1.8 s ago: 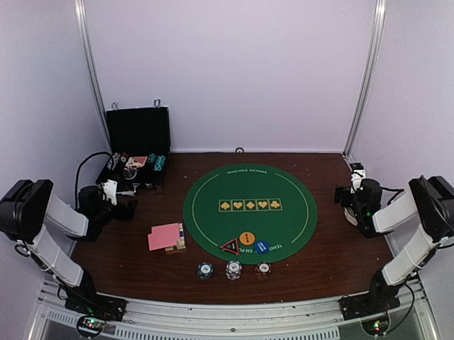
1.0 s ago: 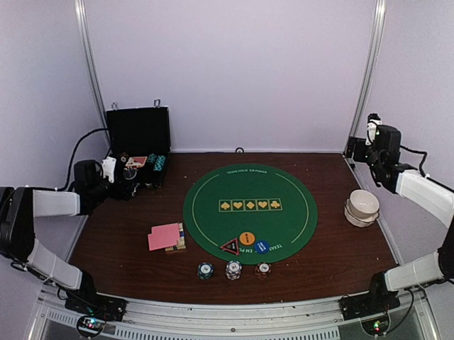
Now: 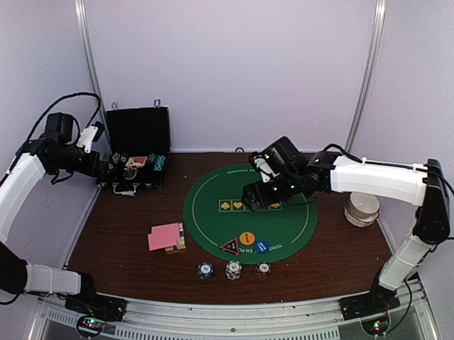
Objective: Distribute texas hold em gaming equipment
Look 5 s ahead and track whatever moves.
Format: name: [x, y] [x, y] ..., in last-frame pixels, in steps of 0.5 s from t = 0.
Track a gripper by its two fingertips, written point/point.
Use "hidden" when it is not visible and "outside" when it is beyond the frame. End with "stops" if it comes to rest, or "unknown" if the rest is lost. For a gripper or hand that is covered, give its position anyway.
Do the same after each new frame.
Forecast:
black and red triangular marker: [231, 246] [231, 246] [231, 246] [230, 246] [229, 246] hidden hidden hidden [199, 210] stops
robot's left gripper: [94, 161]/[116, 167] [96, 173]/[116, 181] [97, 175]/[117, 183] [97, 171]/[117, 179] [96, 170]/[117, 178] stops
robot's right gripper: [243, 201]/[267, 193] [223, 244]/[241, 234] [228, 251]/[240, 244] [228, 257]/[241, 250] [229, 255]/[240, 249] [225, 250]/[233, 246] [210, 236]/[218, 232] [201, 219]/[209, 216] [197, 214]/[211, 209] [224, 215]/[247, 205] [246, 245]/[269, 234]

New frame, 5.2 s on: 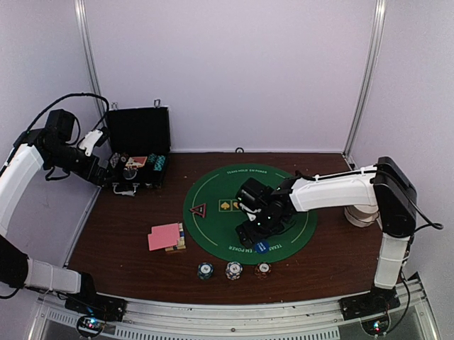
orange big blind button: hidden [247, 238] hidden hidden hidden hidden hidden [249, 179] stops
robot's left gripper: [98, 168]/[117, 177] [98, 167]/[117, 177] [98, 169]/[116, 179] [97, 170]/[115, 181] [97, 171]/[115, 183] stops
robot's right gripper: [242, 243]/[264, 232] [238, 244]/[257, 235] [244, 244]/[257, 238] [243, 229]/[254, 225] [245, 200]/[254, 197] [249, 183]/[257, 182] [242, 183]/[258, 181] [243, 207]/[263, 199] [244, 247]/[261, 237] [247, 247]/[262, 238] [253, 244]/[263, 239]

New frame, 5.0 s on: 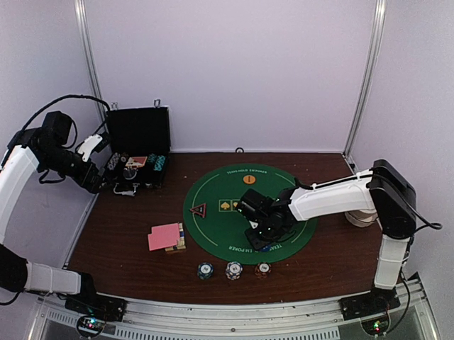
blue small blind button: [264, 246] [275, 248] [282, 249] [282, 249] hidden hidden hidden hidden [282, 249] stops
robot's right gripper: [254, 244]/[264, 239] [267, 244]/[276, 239] [275, 245]/[286, 238] [257, 257]/[280, 241] [252, 276]/[271, 260] [254, 277]/[269, 263] [256, 274]/[267, 264] [257, 271]/[266, 264] [253, 255]/[263, 248] [268, 178]/[279, 176] [261, 182]/[270, 180]

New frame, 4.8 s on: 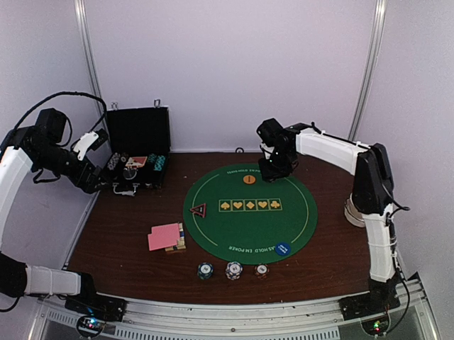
robot's right gripper: [265, 179]/[274, 177] [261, 179]/[270, 178] [262, 183]/[271, 181] [259, 182]/[276, 179] [247, 204]/[268, 196] [249, 264]/[271, 250] [250, 275]/[269, 261] [254, 277]/[270, 266] stops

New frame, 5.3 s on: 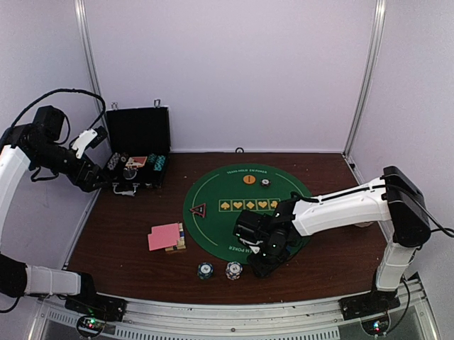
robot's right gripper: [257, 275]/[266, 268] [246, 259]/[257, 252] [217, 224]/[227, 219] [208, 225]/[217, 220] [204, 226]/[220, 219] [216, 216]/[235, 208] [255, 266]/[275, 253] [250, 277]/[269, 264] [253, 279]/[270, 267] [256, 278]/[267, 270] [259, 271]/[269, 265]

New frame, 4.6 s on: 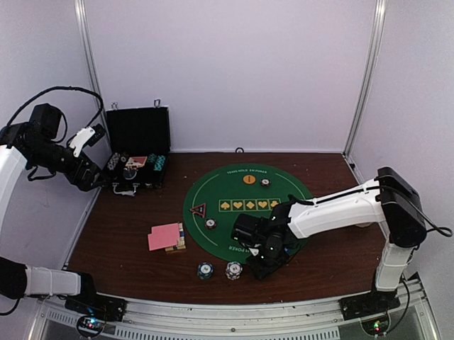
robot's right gripper: [257, 277]/[266, 270] [261, 257]/[271, 251] [292, 231]/[303, 228] [294, 238]/[304, 235] [285, 231]/[305, 225] [230, 264]/[251, 247] [225, 278]/[243, 261] [224, 279]/[239, 265] [225, 277]/[237, 265] [226, 275]/[237, 264] [228, 274]/[236, 265]

